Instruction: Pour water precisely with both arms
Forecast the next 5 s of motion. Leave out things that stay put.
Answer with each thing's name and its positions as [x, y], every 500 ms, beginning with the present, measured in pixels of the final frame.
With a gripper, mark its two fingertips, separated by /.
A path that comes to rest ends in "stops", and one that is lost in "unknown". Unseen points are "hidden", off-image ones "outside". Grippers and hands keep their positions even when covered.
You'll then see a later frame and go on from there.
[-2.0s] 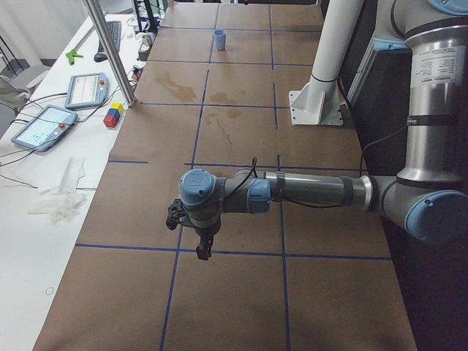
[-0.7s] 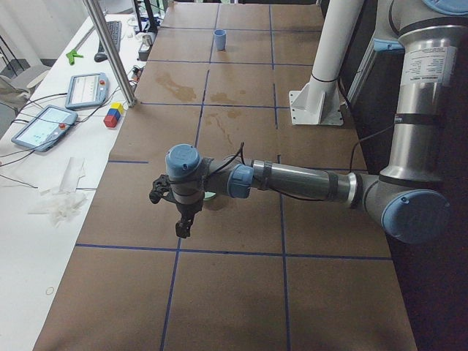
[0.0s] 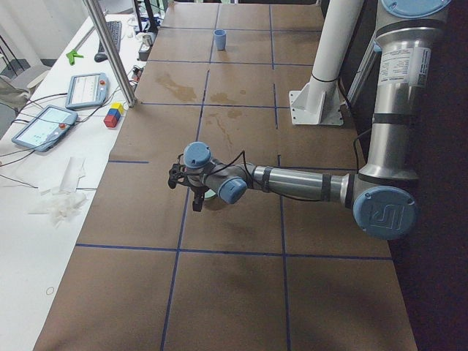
light green bowl: [205, 191] [204, 191] [204, 190] [202, 180] [198, 151] [198, 124] [207, 102] [213, 102] [216, 102] hidden hidden
robot's left gripper: [199, 208]/[204, 188] [207, 207]/[210, 188] [209, 206]/[210, 191] [209, 195]/[209, 194] [200, 165]/[200, 165] [201, 130]/[201, 130] [211, 113]/[211, 113] [219, 111]/[219, 110] [219, 113]/[218, 106] [216, 117]/[216, 103] [214, 127]/[216, 112]

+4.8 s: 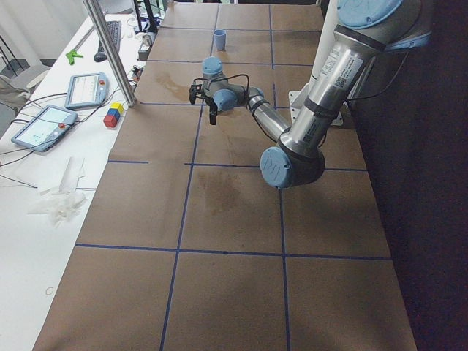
robot's right gripper: [239, 0]/outside [234, 6]/[233, 1] [234, 20]/[233, 14] [236, 31]/[235, 25] [236, 41]/[235, 34] [233, 47]/[232, 39] [230, 48]/[229, 39] [224, 44]/[224, 35] [220, 45]/[221, 37] stops

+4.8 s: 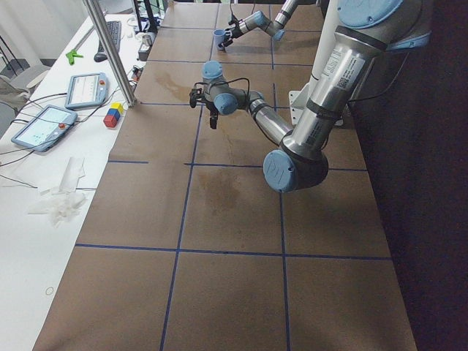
blue cup: [220, 39] [217, 37] [215, 35] [210, 35] [203, 42] [208, 54] hidden hidden hidden hidden hidden
robot's right gripper: [220, 46]/[220, 38] [218, 45]/[218, 39] [215, 41]/[214, 33] [209, 44]/[207, 34] [204, 52]/[201, 42] [207, 65]/[204, 54] [211, 74]/[208, 62] [212, 81]/[209, 68] [215, 82]/[212, 69] stops

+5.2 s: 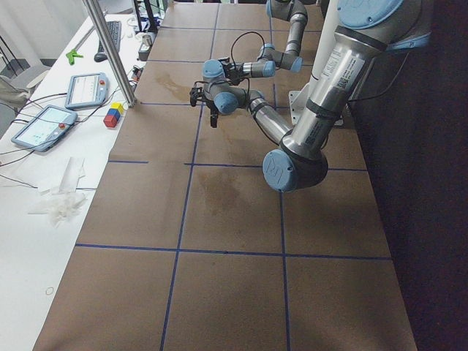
blue cup: hidden hidden hidden hidden hidden hidden hidden hidden [213, 62] [216, 52] [220, 42]
robot's right gripper: [215, 80]/[212, 67] [215, 79]/[212, 67] [215, 79]/[212, 66] [215, 79]/[212, 66] [215, 79]/[212, 66] [215, 79]/[212, 66] [214, 80]/[211, 66] [212, 81]/[210, 68] [212, 75]/[212, 65] [213, 62]/[213, 54] [218, 49]/[218, 42]

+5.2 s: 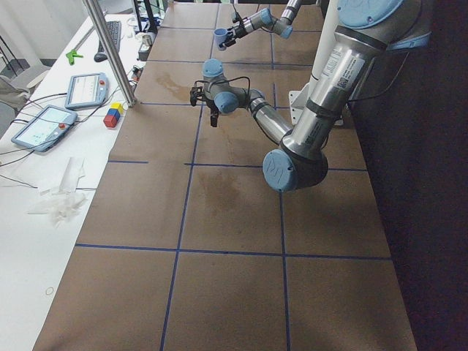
robot's left gripper: [215, 127]/[217, 112] [215, 127]/[217, 112] [216, 126]/[217, 111] [216, 126]/[217, 111] [216, 126]/[217, 111] [216, 126]/[217, 111] [216, 126]/[217, 111] [216, 125]/[217, 110] [216, 124]/[217, 109] [217, 121]/[217, 106] [219, 117]/[219, 102]
robot's right gripper: [220, 47]/[220, 40] [222, 46]/[222, 39] [222, 44]/[221, 37] [222, 44]/[221, 37] [222, 44]/[222, 37] [223, 44]/[222, 36] [224, 44]/[224, 36] [230, 45]/[229, 38] [240, 36]/[238, 31] [240, 29]/[238, 24] [231, 15]/[230, 11]

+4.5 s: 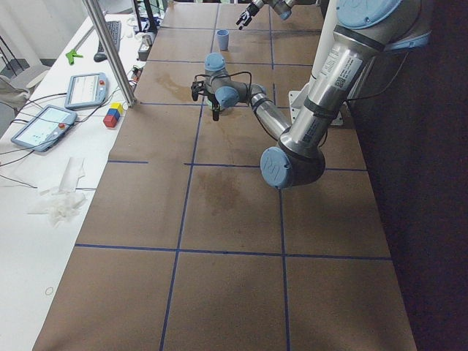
light green bowl: [216, 102] [216, 102] [216, 102] [216, 102] [216, 102] [216, 102] [217, 102] [217, 101] [208, 97] hidden hidden
robot's left gripper: [217, 121]/[217, 106] [219, 117]/[219, 102] [218, 114]/[217, 99] [217, 112]/[216, 98] [217, 112]/[215, 99] [220, 115]/[218, 102] [221, 113]/[220, 106] [220, 110]/[220, 109] [212, 109]/[212, 108] [198, 127]/[198, 126] [188, 160]/[188, 159]
robot's right gripper: [240, 29]/[238, 24] [231, 15]/[230, 11] [227, 7]/[225, 3] outside outside stops

